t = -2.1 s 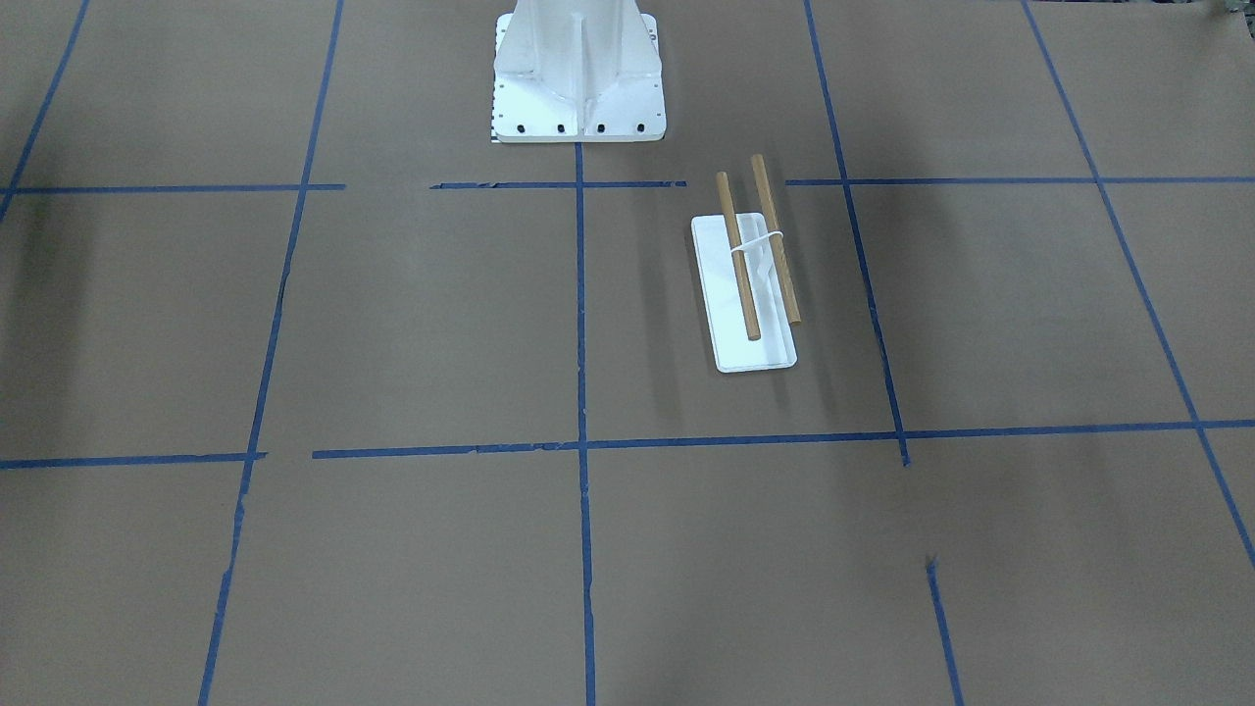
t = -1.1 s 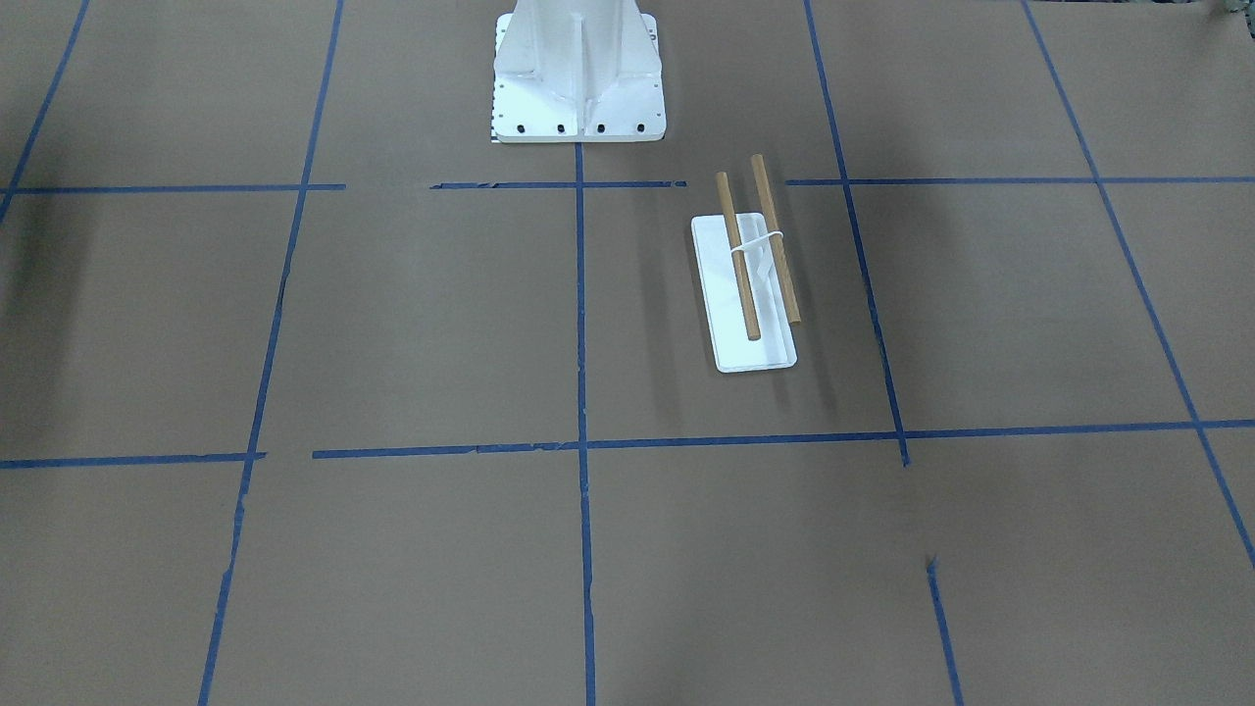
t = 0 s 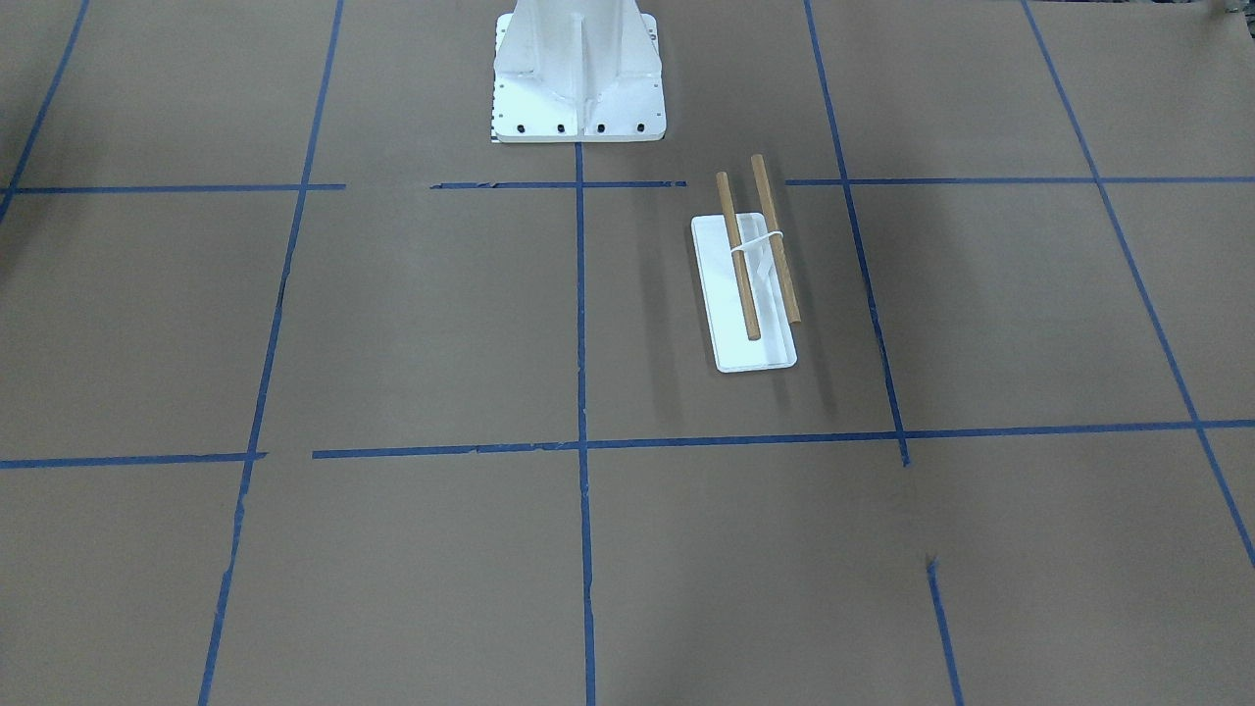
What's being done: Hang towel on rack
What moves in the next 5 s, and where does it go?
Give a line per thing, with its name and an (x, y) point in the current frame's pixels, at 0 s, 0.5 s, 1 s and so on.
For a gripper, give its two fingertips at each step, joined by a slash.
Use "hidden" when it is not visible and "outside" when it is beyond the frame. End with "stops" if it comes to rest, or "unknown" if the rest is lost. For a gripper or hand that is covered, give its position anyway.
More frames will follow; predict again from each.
purple towel: hidden hidden hidden hidden hidden hidden hidden hidden hidden (313, 362) (406, 331)
robot's left gripper: outside outside outside outside outside outside outside outside outside/(1170, 309) (1117, 330)/(1028, 289) (856, 276)/(789, 263)
robot's right gripper: outside outside outside outside outside outside outside outside outside (251, 285)/(249, 286) (377, 254)/(376, 255)

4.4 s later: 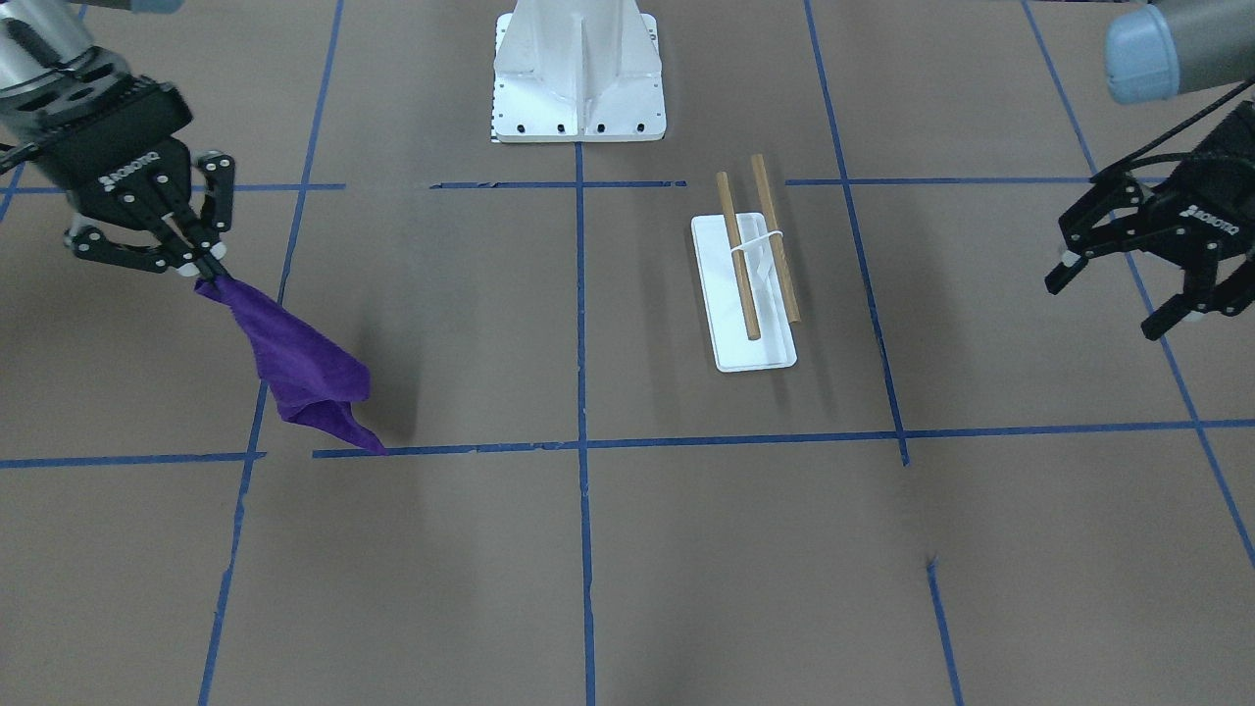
purple towel: (300, 367) (393, 336) (471, 303) (510, 268) (526, 265) (527, 258) (557, 272) (591, 289) (648, 296) (704, 291) (736, 278)
robot's left gripper: (1145, 337)/(1054, 294) (894, 283)/(823, 265) (694, 266)/(646, 274) (621, 257)/(584, 278) (578, 234)/(541, 255) (567, 235)/(540, 249) (556, 240)/(555, 240) (574, 235)/(573, 236) (658, 229)/(657, 229) (748, 233)/(747, 233) (833, 245)/(832, 244)
robot's right gripper: (222, 287)/(220, 288) (365, 259)/(364, 260) (432, 223)/(431, 224) (471, 193)/(470, 194) (488, 178)/(486, 179) (492, 170)/(491, 171) (494, 169)/(493, 170) (494, 166)/(458, 193) (411, 200)/(328, 242) (261, 275)/(170, 313) (100, 304)/(2, 348)

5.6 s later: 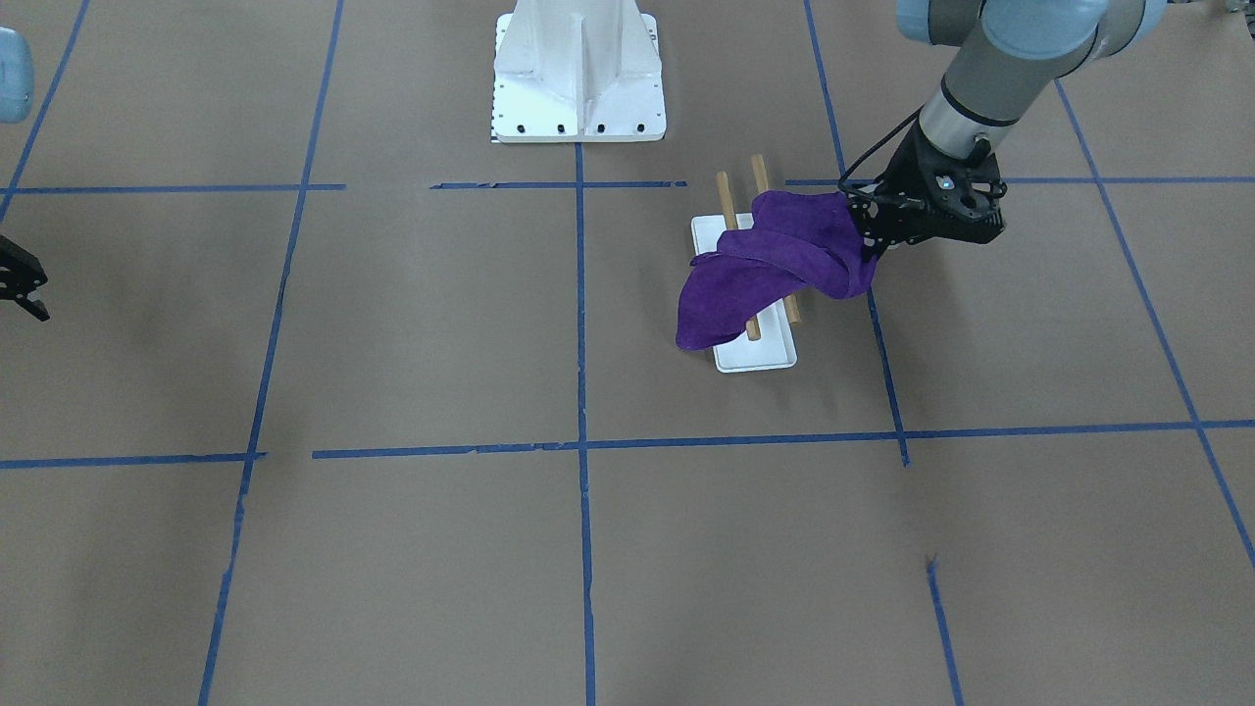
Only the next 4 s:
purple towel: (773, 263) (761, 270) (750, 276) stops
robot's left gripper: (870, 259)/(868, 259) (912, 272)/(866, 261) (1061, 291)/(981, 273) (1252, 289)/(1174, 269) outside outside stops
robot's right gripper: (42, 315)/outside outside outside outside stops

